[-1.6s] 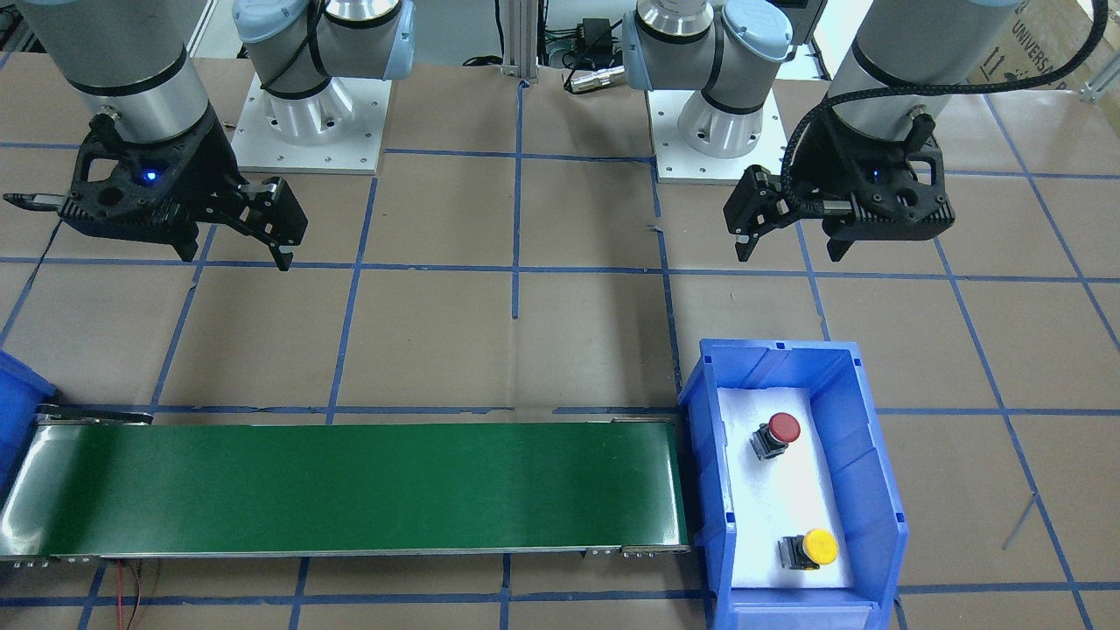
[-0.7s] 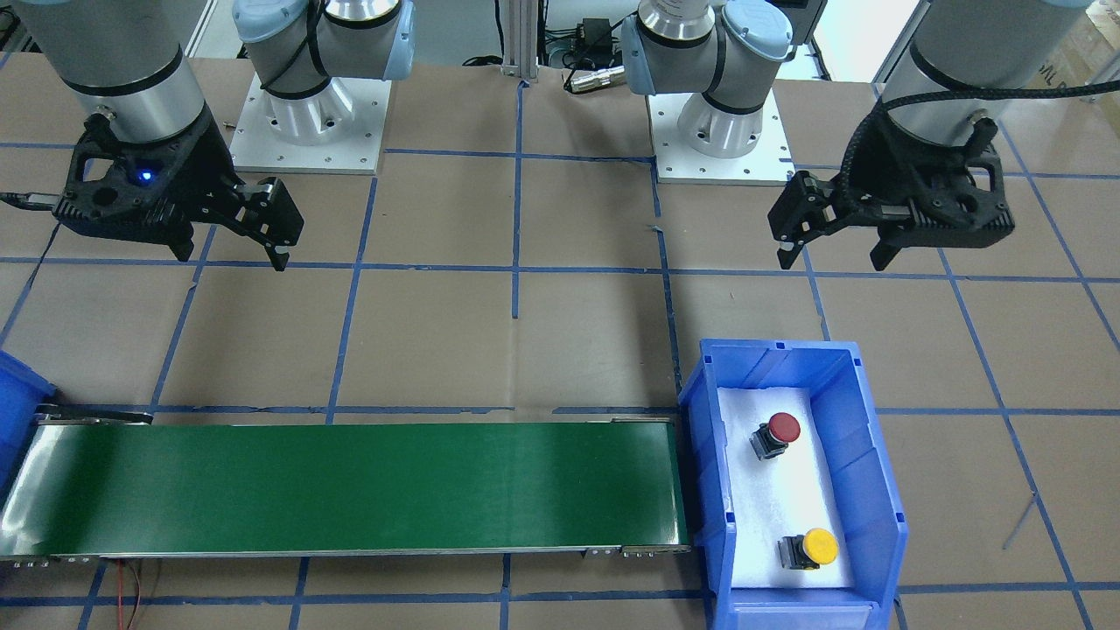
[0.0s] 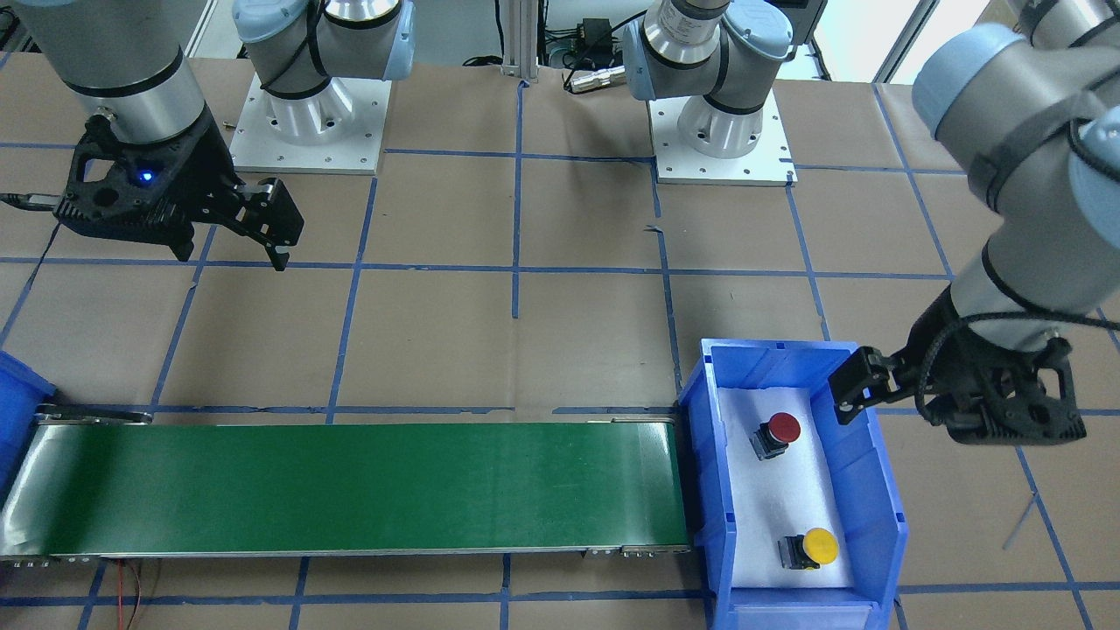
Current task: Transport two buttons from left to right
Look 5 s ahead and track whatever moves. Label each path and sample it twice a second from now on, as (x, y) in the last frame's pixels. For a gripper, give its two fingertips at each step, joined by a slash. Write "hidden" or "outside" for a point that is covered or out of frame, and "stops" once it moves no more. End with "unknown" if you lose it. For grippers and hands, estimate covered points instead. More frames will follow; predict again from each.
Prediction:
red push button: (775, 434) (775, 434) (775, 434) (777, 434) (780, 435) (783, 436) (791, 436) (772, 434) (724, 432) (675, 429) (649, 442)
robot's left gripper: (924, 416)/(840, 416) (891, 460)/(815, 461) (848, 433)/(779, 437) (818, 424)/(755, 429) (808, 422)/(747, 427) (798, 425)/(755, 428) (792, 431)/(768, 433) (817, 410)/(790, 412) (804, 375)/(774, 377) (690, 417)/(661, 419) (637, 447)/(610, 450)

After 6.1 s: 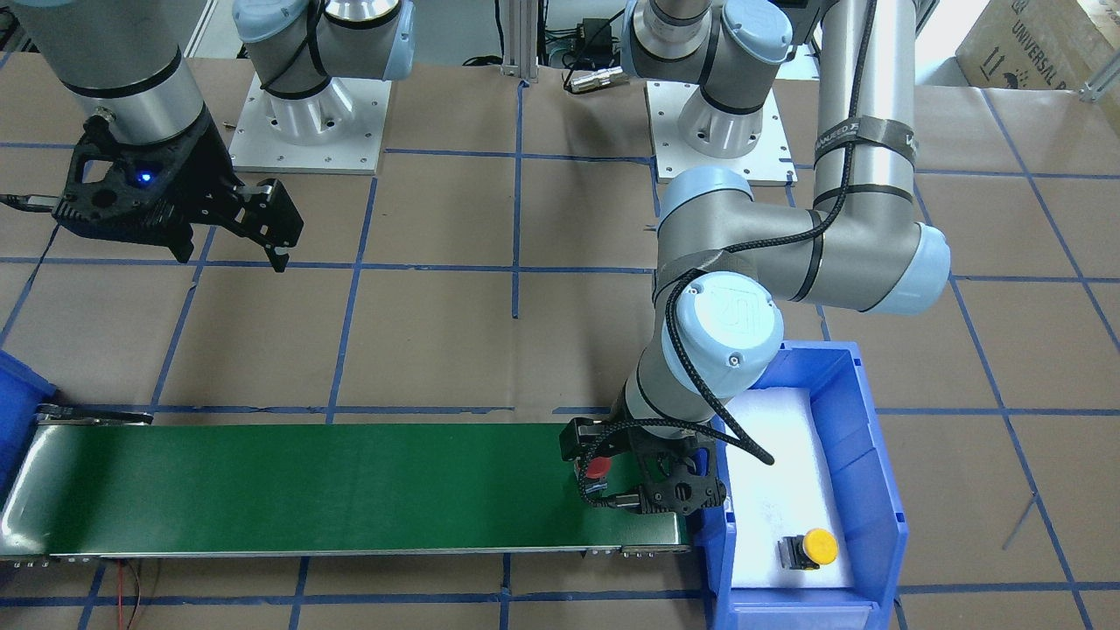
red push button: (597, 472) (583, 470) (570, 469) (558, 469) (546, 469) (533, 469) (521, 470) (508, 471) (496, 471) (484, 471) (471, 471)
robot's left gripper: (655, 451)/(586, 458) (681, 430)/(602, 435) (801, 407)/(715, 408) (874, 416)/(787, 411) (870, 419)/(787, 413) (883, 344)/(795, 338) (874, 297)/(787, 292) (873, 294)/(786, 289) (874, 294)/(787, 288) (888, 308)/(799, 302) (924, 447)/(832, 438)

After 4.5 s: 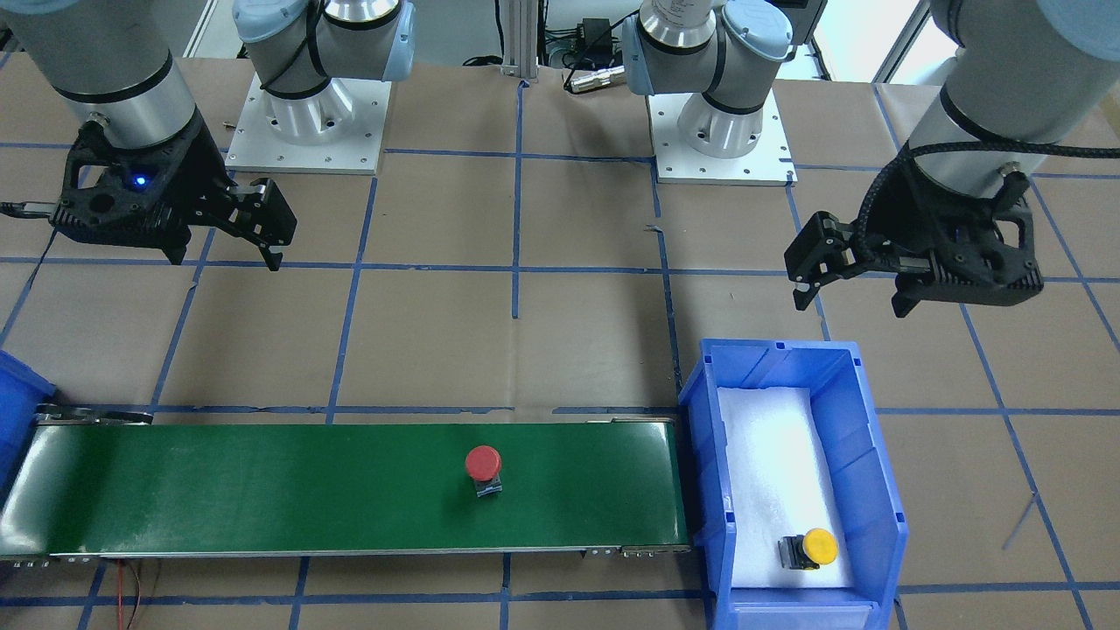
red push button: (483, 471) (471, 471) (458, 471) (445, 471) (432, 471) (419, 471) (407, 471) (395, 472) (382, 472) (370, 472) (358, 472)
yellow push button: (810, 549) (810, 549) (810, 549) (810, 549) (810, 549) (810, 549) (811, 550) (819, 551) (828, 553) (831, 490) (827, 420)
robot's left gripper: (891, 313)/(801, 307) (924, 454)/(833, 446) (902, 533)/(817, 524) (881, 559)/(800, 550) (878, 583)/(799, 575) (863, 573)/(788, 570) (851, 554)/(779, 552) (836, 551)/(785, 550) (838, 555)/(807, 554) (879, 491)/(843, 491) (828, 419)/(791, 421)
robot's right gripper: (274, 263)/(185, 257) (272, 263)/(183, 257) (270, 262)/(181, 256) (269, 262)/(180, 256) (257, 261)/(167, 254) (242, 274)/(154, 264) (260, 297)/(177, 289) (261, 324)/(180, 316) (188, 411)/(103, 403) (162, 432)/(72, 457) (168, 392)/(96, 450)

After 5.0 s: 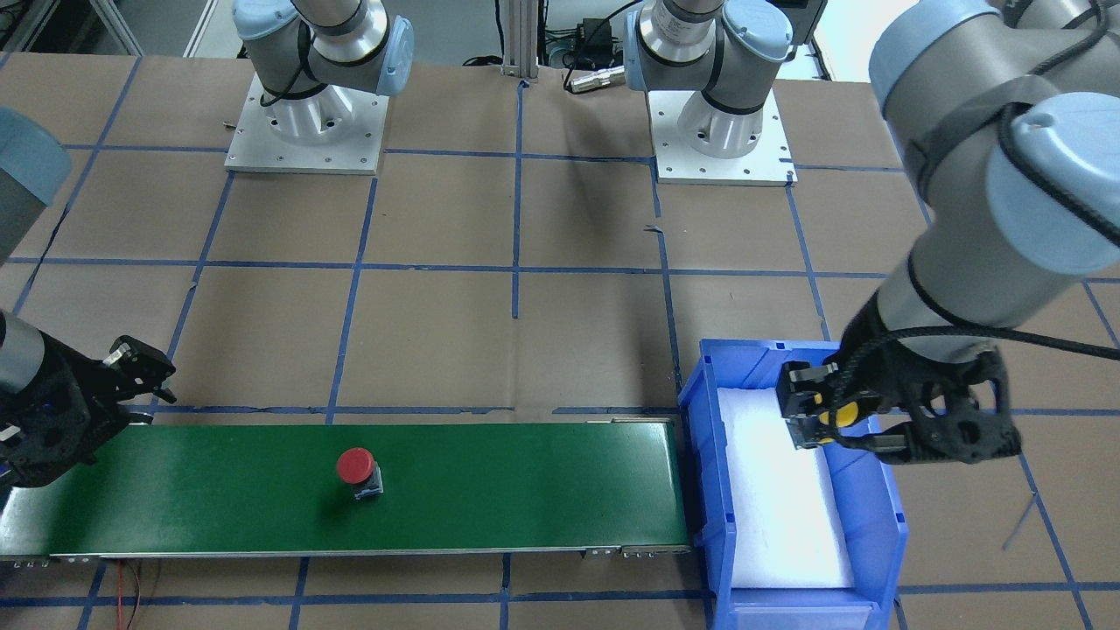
red push button: (359, 472) (346, 472) (333, 472) (320, 472) (308, 472) (295, 472) (282, 473) (269, 474) (258, 474) (245, 474) (232, 474)
yellow push button: (833, 418) (763, 433) (692, 447) (622, 462) (610, 469) (606, 474) (595, 475) (582, 473) (571, 472) (559, 472) (547, 472)
robot's left gripper: (843, 420)/(806, 422) (714, 446)/(679, 450) (655, 453)/(624, 458) (634, 456)/(605, 460) (631, 463)/(601, 467) (632, 468)/(598, 473) (655, 466)/(580, 474) (725, 433)/(640, 437) (809, 353)/(719, 354) (825, 314)/(734, 316) (824, 311)/(733, 313)
robot's right gripper: (167, 396)/(92, 452) (145, 381)/(109, 457) (135, 386)/(108, 461) (146, 392)/(116, 465) (158, 397)/(134, 469) (152, 413)/(128, 486) (138, 429)/(112, 504) (149, 421)/(126, 495) (153, 419)/(129, 492) (150, 421)/(126, 494) (139, 425)/(117, 500)

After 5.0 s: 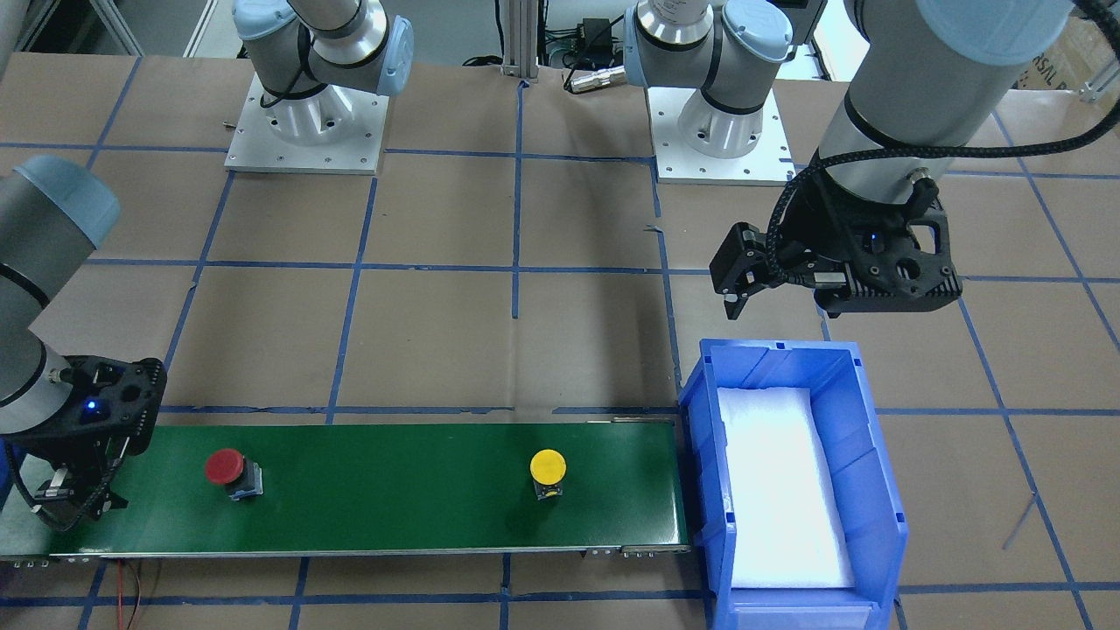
red push button: (233, 474) (220, 474) (208, 474) (196, 474) (183, 474) (160, 477) (123, 483) (87, 490) hidden hidden hidden
yellow push button: (548, 472) (535, 472) (523, 473) (511, 473) (498, 474) (486, 474) (474, 474) (461, 474) (449, 474) (436, 475) (424, 475)
robot's right gripper: (140, 425)/(118, 500) (138, 423)/(118, 498) (150, 427)/(128, 502) (163, 428)/(141, 502) (171, 432)/(150, 505) (172, 435)/(153, 503) (169, 458)/(161, 487) (137, 467)/(126, 495) outside outside outside

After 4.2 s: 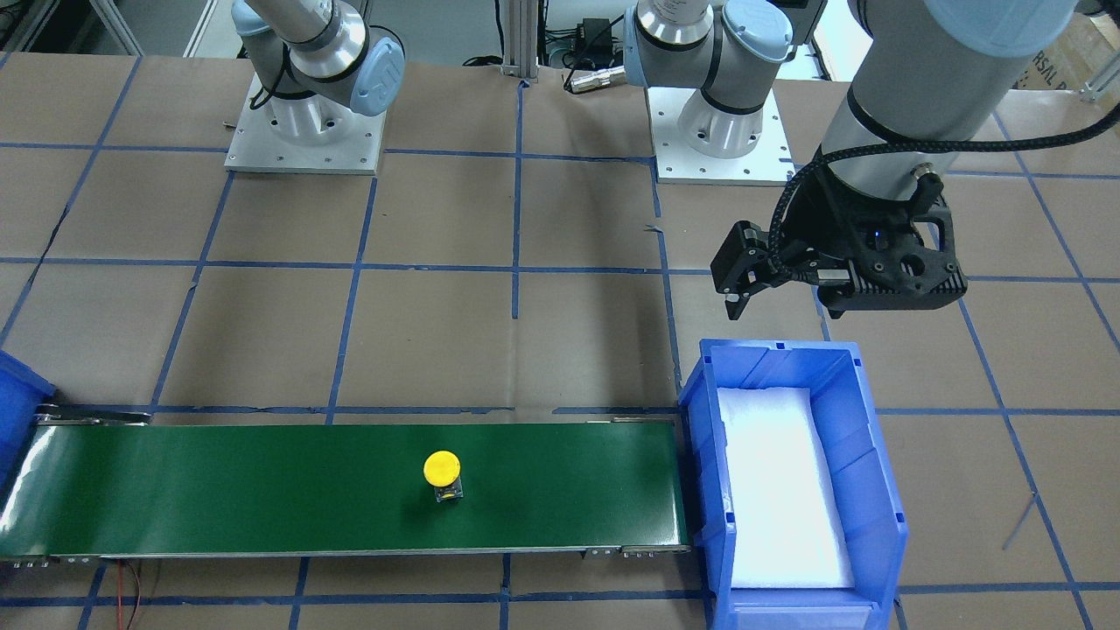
yellow push button: (443, 474) (430, 475) (418, 476) (406, 476) (394, 476) (382, 476) (371, 476) (360, 476) (347, 476) (335, 476) (324, 476)
robot's right gripper: outside outside outside outside outside outside outside outside (107, 400)/(84, 474) (144, 395)/(118, 467) (151, 400)/(123, 472)

